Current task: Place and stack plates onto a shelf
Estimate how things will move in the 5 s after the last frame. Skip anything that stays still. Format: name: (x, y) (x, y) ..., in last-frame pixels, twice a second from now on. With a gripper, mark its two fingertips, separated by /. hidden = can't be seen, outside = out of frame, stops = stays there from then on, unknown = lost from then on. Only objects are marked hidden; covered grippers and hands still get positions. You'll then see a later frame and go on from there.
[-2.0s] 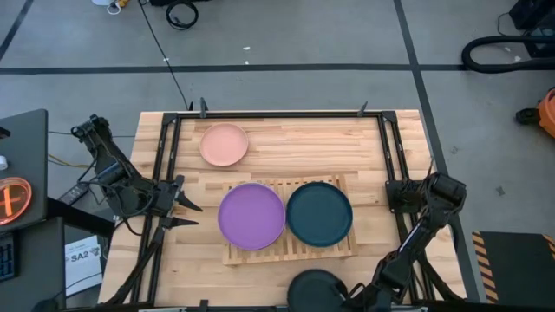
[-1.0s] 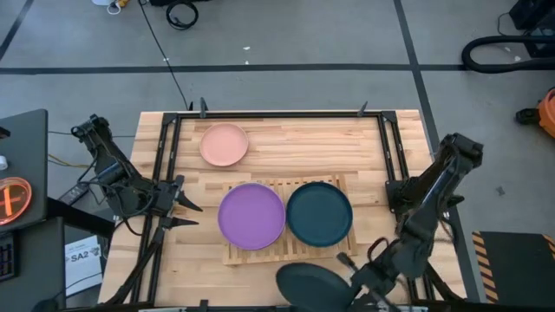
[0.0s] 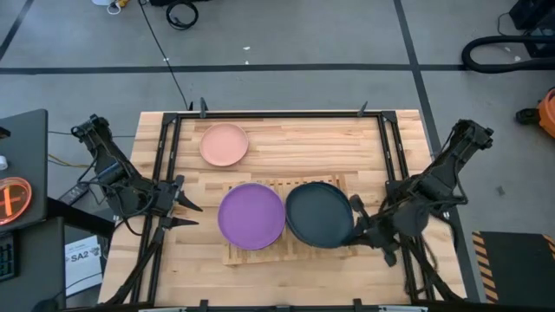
robot's left gripper: (203, 212)/(199, 224) (203, 212)/(199, 224) (203, 212)/(199, 224) (203, 212)/(199, 224) (203, 212)/(199, 224) (203, 212)/(199, 224) (203, 212)/(199, 224) (203, 212)/(199, 224) (206, 186)/(206, 198) (205, 157)/(207, 166) (208, 132)/(213, 138)
robot's right gripper: (343, 244)/(343, 243) (338, 233)/(338, 232) (343, 232)/(342, 230) (343, 232)/(342, 230) (344, 235)/(341, 228) (342, 237)/(337, 228) (339, 239)/(335, 229) (339, 239)/(335, 229) (339, 239)/(335, 229) (336, 236)/(332, 227) (326, 224)/(323, 215)

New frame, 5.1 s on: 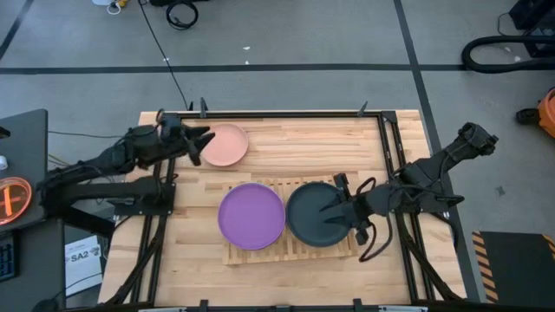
robot's left gripper: (211, 128)/(215, 134) (215, 119)/(221, 121) (206, 121)/(213, 123) (207, 128)/(213, 130) (208, 128)/(215, 130) (210, 123)/(217, 124) (214, 125)/(221, 126) (214, 127)/(220, 130) (209, 126)/(215, 129) (210, 129)/(216, 133) (212, 131)/(216, 135)
robot's right gripper: (323, 221)/(320, 211) (311, 198)/(309, 187) (307, 182)/(306, 172) stops

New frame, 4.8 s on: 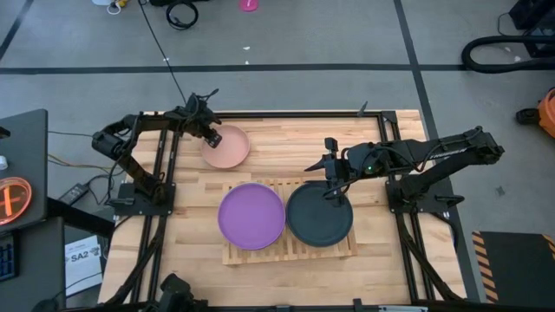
pink plate: (225, 146) (226, 146) (233, 138) (244, 128) (257, 119) (266, 115) (275, 111) stops
robot's left gripper: (212, 131)/(217, 135) (214, 130)/(216, 132) (216, 127)/(216, 128) (224, 119)/(225, 119) (238, 106)/(238, 106) (248, 96)/(248, 96) (255, 98)/(255, 98) stops
robot's right gripper: (306, 181)/(305, 171) (306, 181)/(305, 171) (304, 174)/(304, 164) (300, 141)/(303, 132) (306, 117)/(311, 109) (317, 97)/(323, 93) (301, 98)/(306, 95) (293, 103)/(298, 100) (294, 103)/(297, 102) (299, 102)/(300, 101) (299, 102)/(300, 102)

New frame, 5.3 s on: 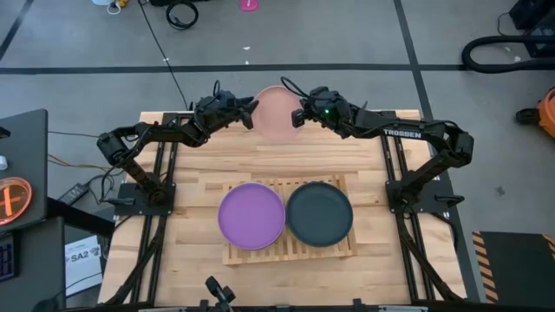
pink plate: (277, 114) (284, 102) (291, 91) (303, 99) (318, 145) (326, 193) (322, 211) stops
robot's right gripper: (301, 101)/(302, 101) (309, 93)/(309, 92) (317, 82)/(318, 82) (324, 81)/(324, 81) (328, 128)/(328, 128) (334, 167)/(334, 167) (325, 186)/(326, 185) (321, 184)/(322, 184) (321, 186)/(322, 183) (321, 187)/(322, 180) (321, 182)/(322, 174)

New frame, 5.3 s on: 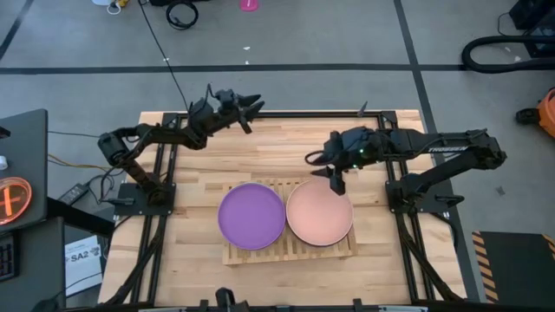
robot's left gripper: (260, 96)/(264, 102) (268, 116)/(269, 125) (259, 147)/(258, 155) (240, 165)/(239, 171) (206, 171)/(206, 172) (193, 176)/(193, 176) (196, 184)/(196, 185) (206, 192)/(206, 192) (213, 196)/(213, 196) stops
robot's right gripper: (312, 174)/(312, 165) (299, 161)/(299, 151) (299, 160)/(299, 151) (299, 160)/(299, 151) (299, 160)/(299, 151) (299, 160)/(299, 151) (299, 160)/(299, 151) (299, 160)/(299, 151) (299, 160)/(299, 151) (304, 162)/(303, 155) (338, 159)/(338, 158)

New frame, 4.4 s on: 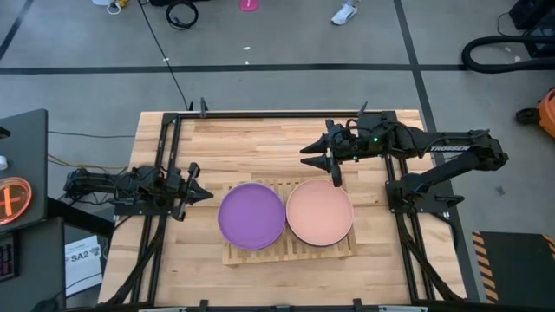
robot's right gripper: (300, 161)/(300, 152) (330, 158)/(330, 158) (350, 165)/(350, 165) (364, 169)/(364, 169) (373, 170)/(373, 169) (371, 170)/(371, 169) (361, 174)/(361, 173) (355, 175)/(355, 175) (350, 174)/(350, 174) (347, 176)/(347, 176) (345, 178)/(345, 178)

